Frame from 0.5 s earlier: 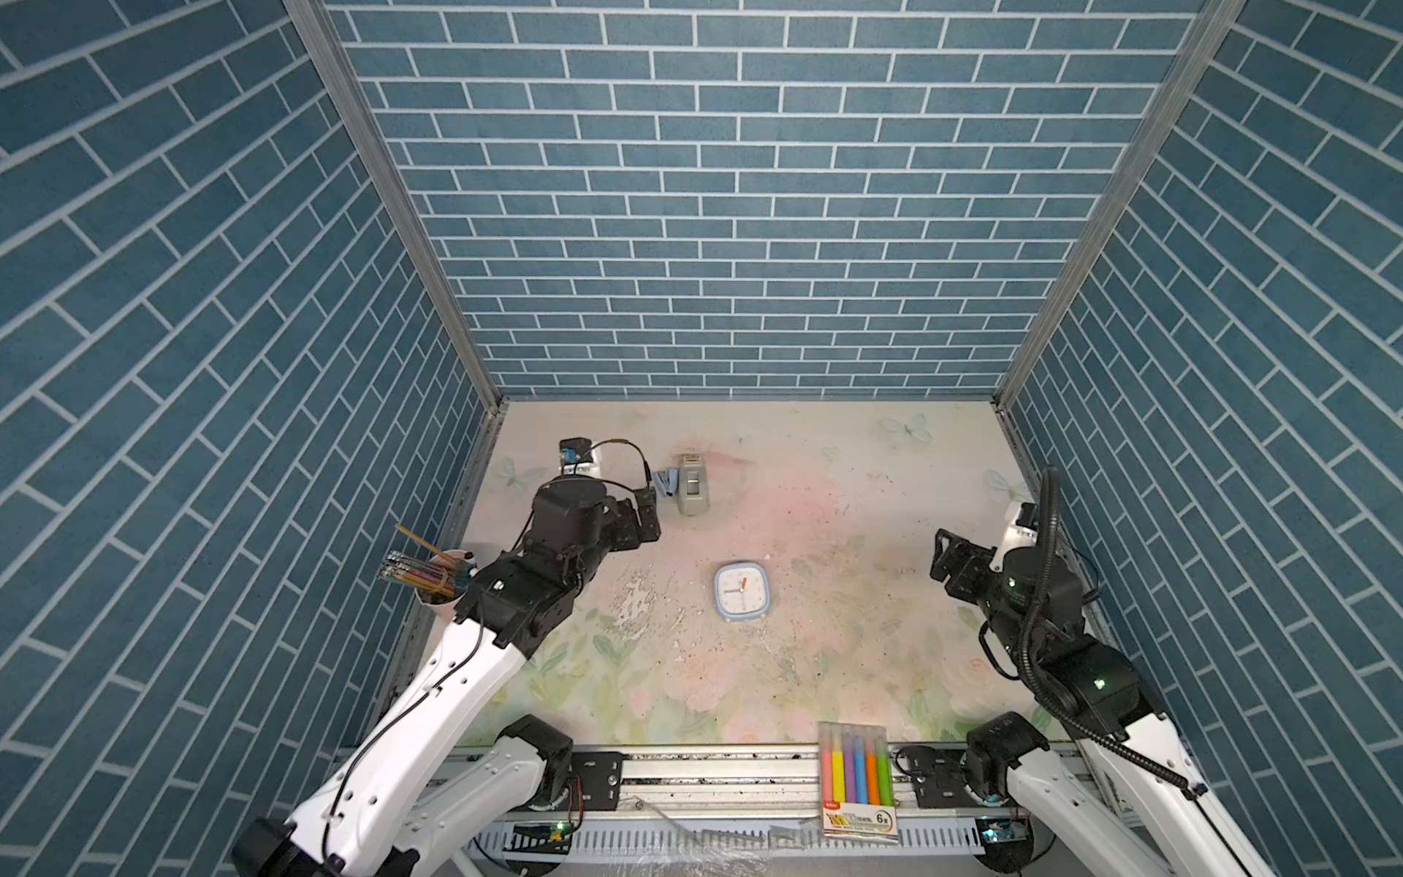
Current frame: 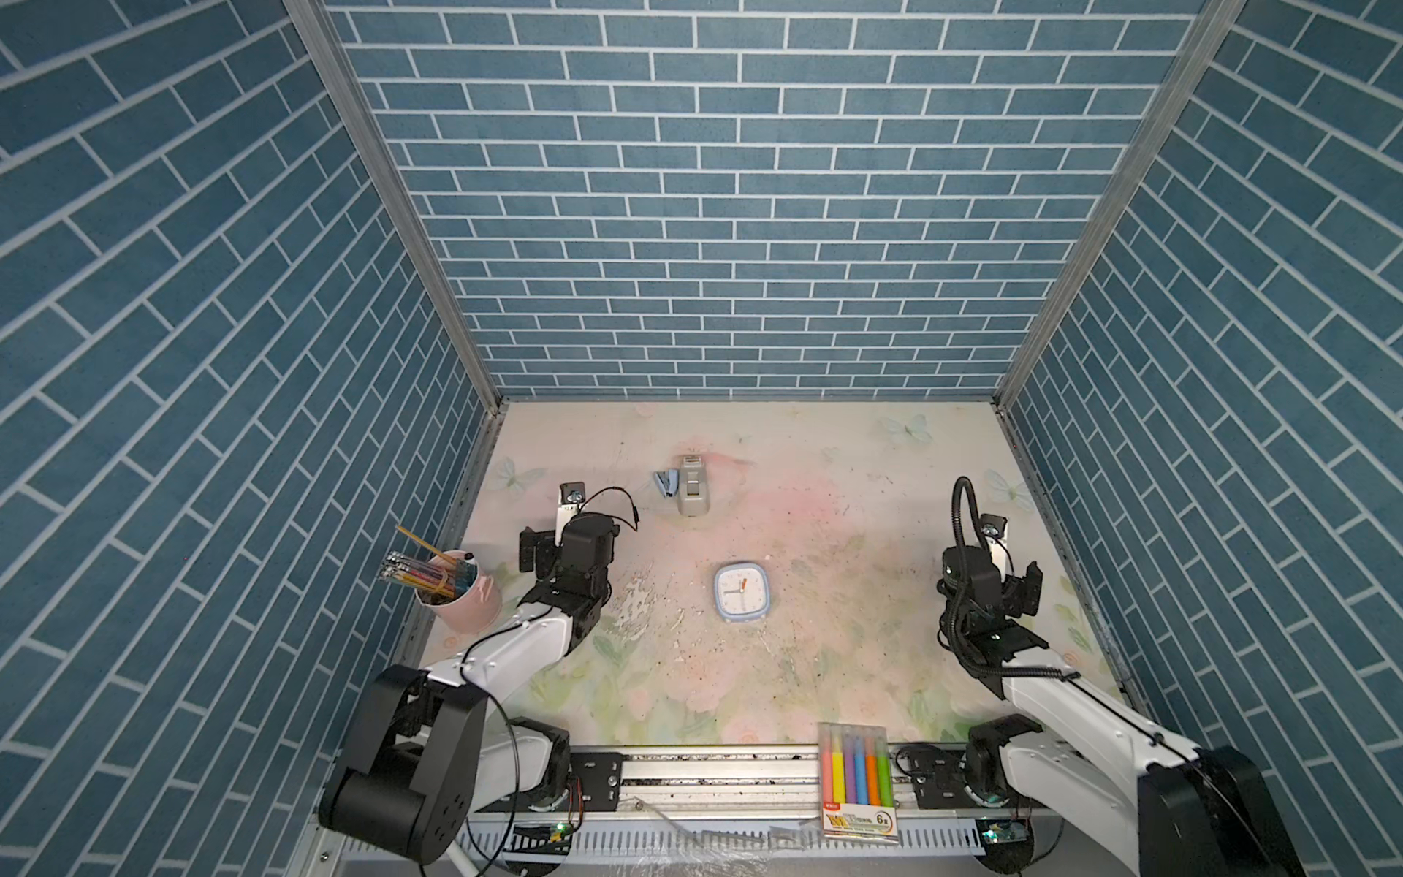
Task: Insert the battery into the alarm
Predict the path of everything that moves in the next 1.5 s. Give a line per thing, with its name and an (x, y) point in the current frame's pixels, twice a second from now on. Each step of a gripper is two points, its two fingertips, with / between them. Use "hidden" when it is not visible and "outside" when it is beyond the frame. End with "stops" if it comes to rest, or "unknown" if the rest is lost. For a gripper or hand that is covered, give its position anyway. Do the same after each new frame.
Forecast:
robot's right gripper: (972, 550)/(1030, 564) (959, 527)/(1008, 538) (948, 514)/(1003, 525) (947, 513)/(1001, 525)

